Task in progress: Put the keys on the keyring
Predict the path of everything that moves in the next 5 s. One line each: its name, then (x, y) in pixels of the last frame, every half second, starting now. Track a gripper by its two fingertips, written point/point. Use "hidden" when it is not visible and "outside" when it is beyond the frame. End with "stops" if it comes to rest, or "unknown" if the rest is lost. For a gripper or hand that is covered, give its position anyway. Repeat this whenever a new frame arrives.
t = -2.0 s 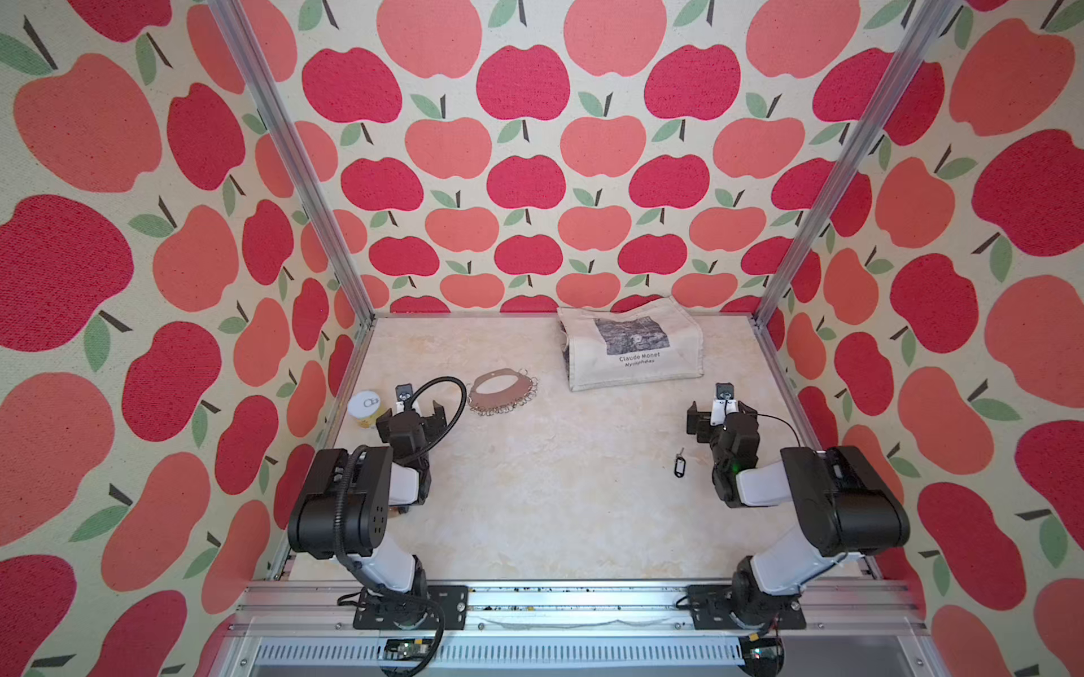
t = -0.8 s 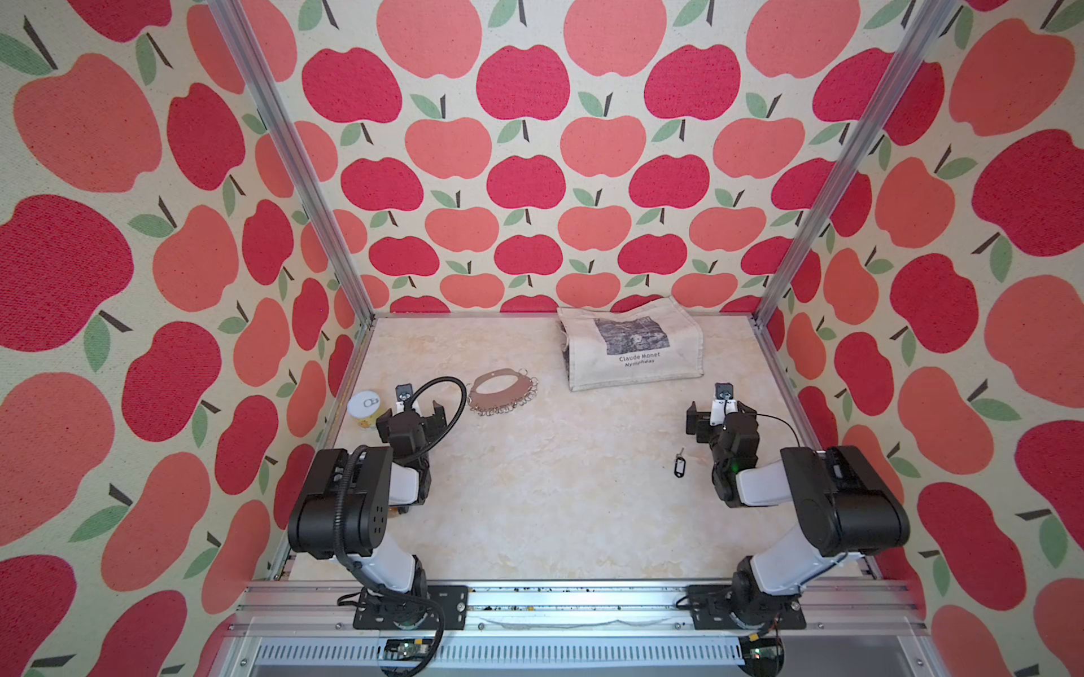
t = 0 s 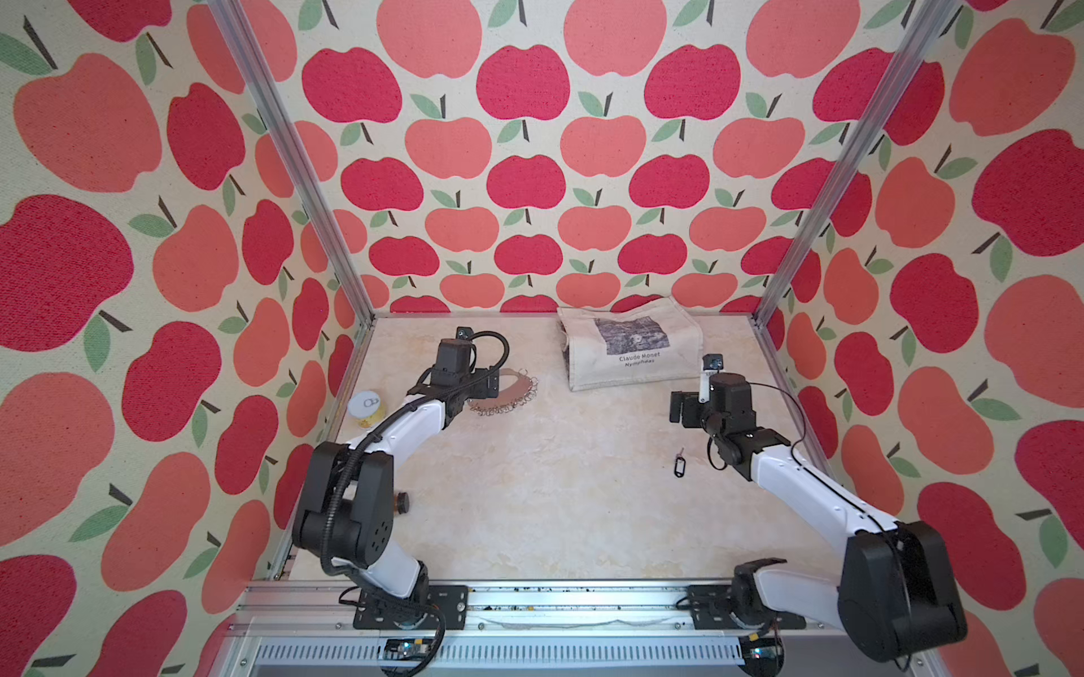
metal keyring plate with small rings: (501, 391) (501, 391) (501, 391) (506, 415) (528, 440) (528, 437) (534, 464) (542, 476) (539, 476) (542, 475) (552, 457)
robot's left gripper: (454, 372)/(493, 374) (486, 375)/(518, 376) (494, 393)/(524, 392) (513, 427)/(539, 422) (524, 421)/(553, 419) (486, 420)/(517, 430) (493, 474)/(523, 480) (492, 482)/(524, 480) (466, 494)/(499, 485) stops
robot's right gripper: (674, 395)/(717, 395) (664, 402)/(705, 402) (660, 403)/(701, 404) (656, 404)/(696, 405) (638, 403)/(677, 400) (638, 406)/(678, 401) (633, 404)/(673, 398) (575, 459)/(608, 448) (550, 485)/(579, 463) (538, 474)/(565, 447) (551, 437)/(576, 413)

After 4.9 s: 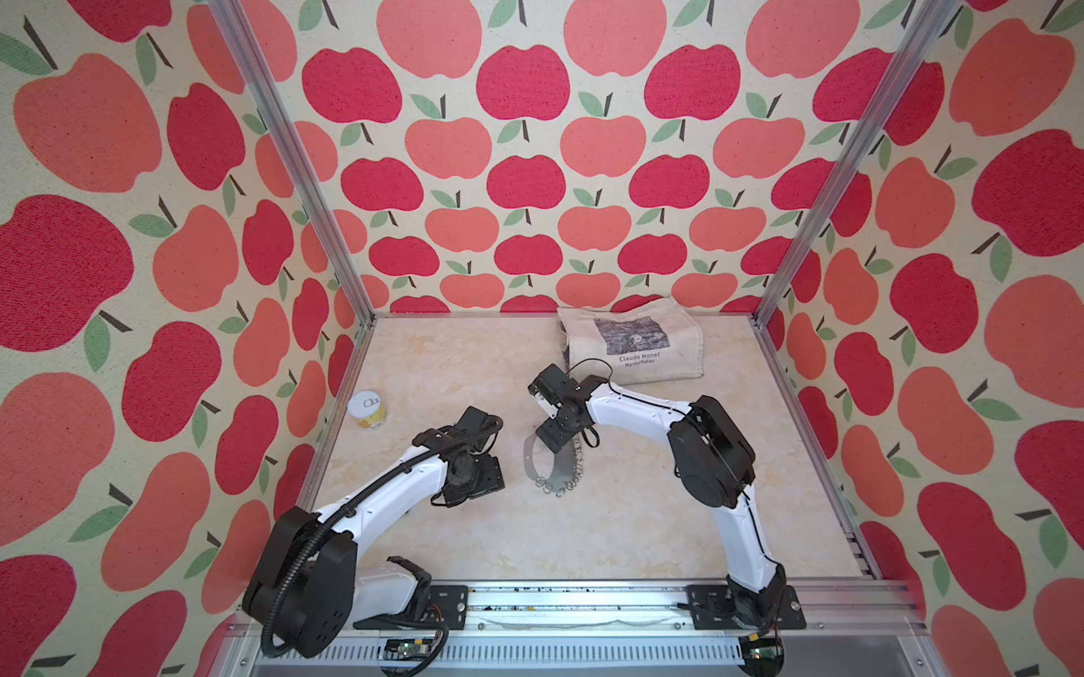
metal keyring plate with small rings: (552, 457) (554, 454) (557, 454) (553, 456) (552, 457) (552, 457) (527, 455) (523, 440) (561, 407) (580, 419) (590, 421)
robot's left gripper: (466, 496)/(497, 485) (485, 483)/(517, 477) (505, 481)/(535, 479) (520, 480)/(541, 480) (527, 478)/(537, 478) (530, 481)/(538, 482) (531, 474)/(532, 474) (528, 413)/(529, 414) (555, 400)/(555, 401) (575, 393)/(575, 394) (586, 389)/(587, 390)
robot's right gripper: (550, 441)/(575, 417) (545, 437)/(573, 416) (556, 455)/(588, 448) (540, 443)/(570, 439) (556, 439)/(587, 436) (558, 440)/(589, 436) (562, 440)/(592, 436) (576, 408)/(603, 389) (590, 408)/(610, 371) (600, 411)/(606, 375) (604, 401)/(606, 383)

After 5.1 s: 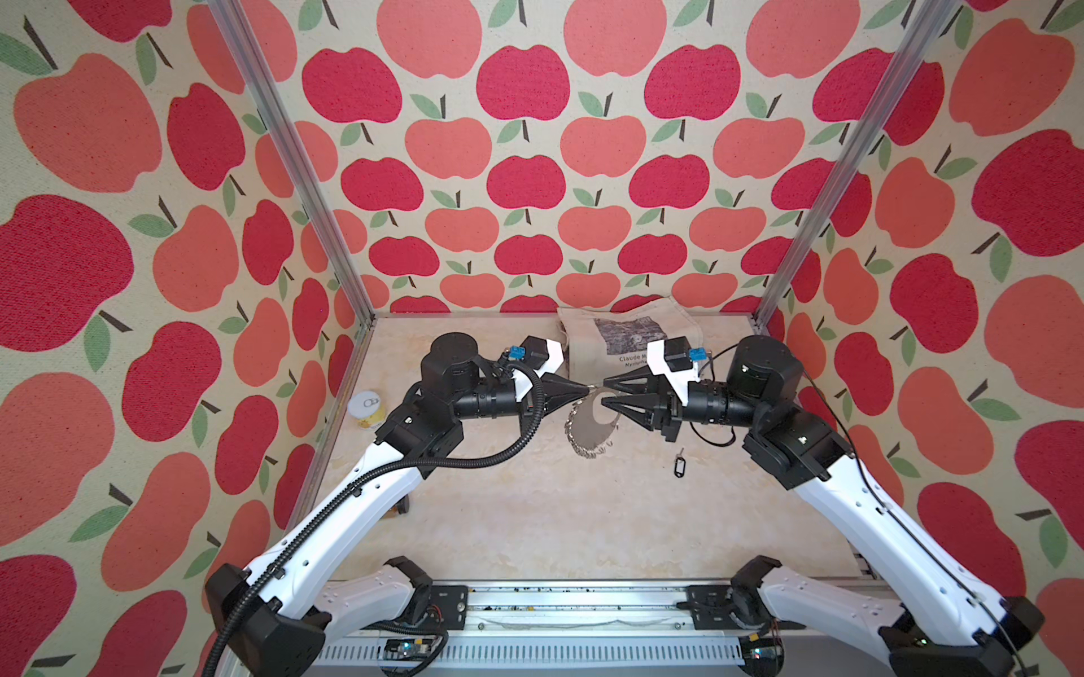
metal keyring plate with small rings: (591, 421) (589, 426) (587, 431) (592, 433) (601, 432) (598, 434) (591, 427) (593, 418) (590, 402) (589, 395) (595, 413)
robot's left gripper: (587, 390)/(587, 390) (591, 392)/(591, 393) (593, 392)/(593, 393) (591, 387)/(593, 398) (574, 368)/(584, 403) (594, 377)/(599, 398) (603, 390)/(605, 398) (603, 394)/(603, 396) (591, 380)/(591, 380) (591, 365)/(591, 366) (594, 370)/(594, 371)
robot's right gripper: (603, 400)/(605, 383) (600, 397)/(602, 384) (600, 396)/(601, 391) (601, 394)/(601, 393) (610, 390)/(610, 390) (604, 394)/(604, 393) (606, 398)/(606, 397) (607, 398)/(607, 397) (610, 411)/(616, 380) (623, 403)/(629, 372) (637, 394)/(642, 365)

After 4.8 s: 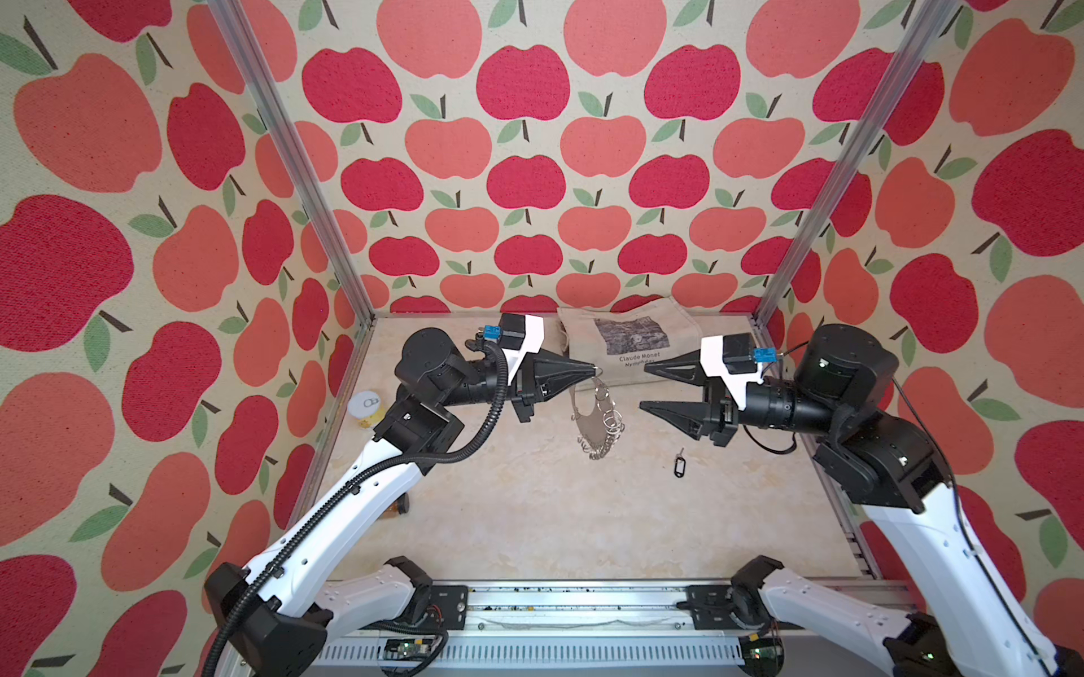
metal keyring plate with small rings: (594, 416) (596, 408) (597, 403) (594, 395) (597, 402) (597, 411) (591, 416) (598, 424) (592, 403) (590, 393) (598, 400)
robot's left gripper: (593, 368)/(593, 369) (599, 369)/(599, 370) (605, 366)/(605, 367) (608, 369)/(608, 370) (600, 365)/(603, 384) (601, 374)/(606, 395) (603, 385)/(606, 398) (605, 393)/(606, 395) (587, 375)/(587, 375) (594, 356)/(595, 357) (597, 354)/(597, 355)
robot's right gripper: (641, 403)/(646, 369) (620, 379)/(622, 365) (616, 376)/(617, 365) (608, 379)/(609, 370) (613, 379)/(613, 378) (607, 395)/(607, 394) (608, 397)/(608, 396) (608, 400)/(608, 399) (614, 407)/(621, 377) (612, 387)/(617, 366) (610, 381)/(614, 362)

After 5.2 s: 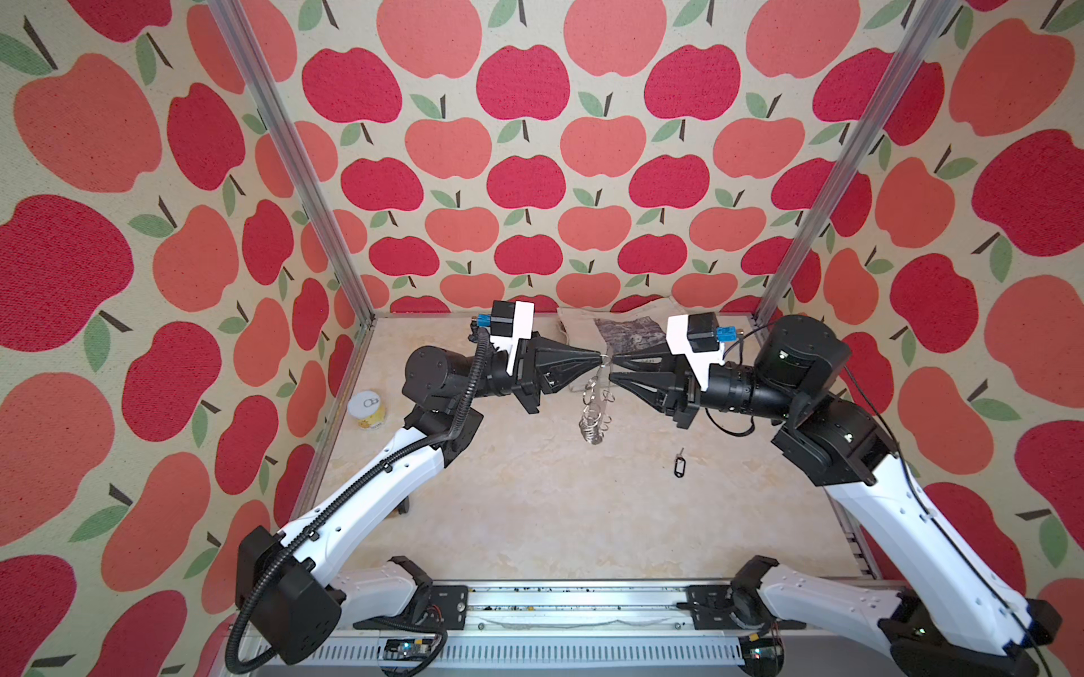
metal keyring plate with small rings: (596, 398) (591, 389) (600, 413) (595, 414) (590, 415) (589, 408) (592, 408) (594, 417) (586, 421) (586, 421) (588, 436)
robot's left gripper: (599, 357)/(599, 358) (602, 362)/(602, 363) (602, 362)/(603, 382) (604, 376)/(607, 394) (602, 381)/(603, 388) (602, 382)/(603, 387) (604, 381)/(606, 390) (606, 385)/(606, 386) (586, 386)/(586, 388) (571, 379)/(571, 380) (603, 421)/(602, 423)
robot's right gripper: (611, 375)/(613, 360) (607, 369)/(607, 368) (606, 372)/(606, 371) (605, 384)/(605, 383) (608, 385)/(609, 384) (608, 386)/(608, 385) (609, 385)/(610, 384) (611, 387)/(611, 386) (614, 412)/(621, 383) (619, 399)/(626, 372) (625, 376)/(633, 352)

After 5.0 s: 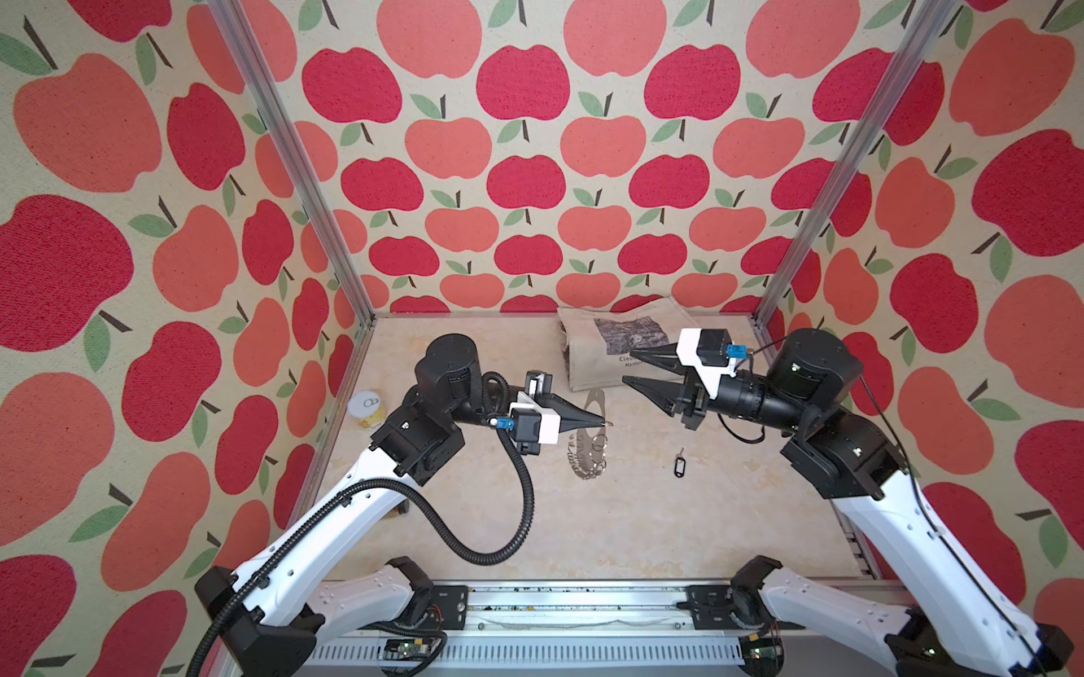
metal keyring plate with small rings: (588, 435) (588, 449) (589, 449) (591, 450) (596, 448) (602, 446) (604, 446) (604, 448) (611, 443) (609, 439) (613, 433)
robot's right gripper: (624, 378)/(631, 353) (635, 366)/(643, 346) (641, 376)/(653, 367) (630, 404)/(634, 385) (623, 431)/(624, 411) (618, 434)/(619, 418) (614, 434)/(614, 423) (615, 430)/(615, 427) (620, 423)/(621, 421) (623, 416)/(624, 415) (624, 413)/(624, 412)

